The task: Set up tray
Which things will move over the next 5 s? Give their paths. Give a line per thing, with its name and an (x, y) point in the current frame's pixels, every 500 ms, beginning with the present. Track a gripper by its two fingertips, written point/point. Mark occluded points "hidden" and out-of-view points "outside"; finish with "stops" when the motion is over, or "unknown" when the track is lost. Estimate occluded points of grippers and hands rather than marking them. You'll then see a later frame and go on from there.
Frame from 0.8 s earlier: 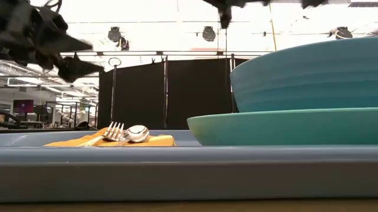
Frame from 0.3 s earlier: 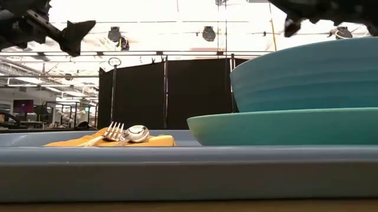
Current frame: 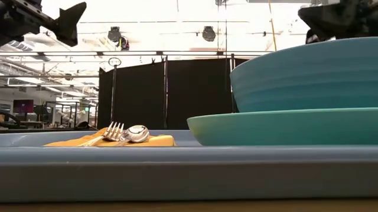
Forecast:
robot's left gripper: (86, 5)/outside (84, 26)/outside (85, 28)/(45, 2) stops
robot's right gripper: (294, 14)/(294, 14) (303, 19)/(303, 19) stops

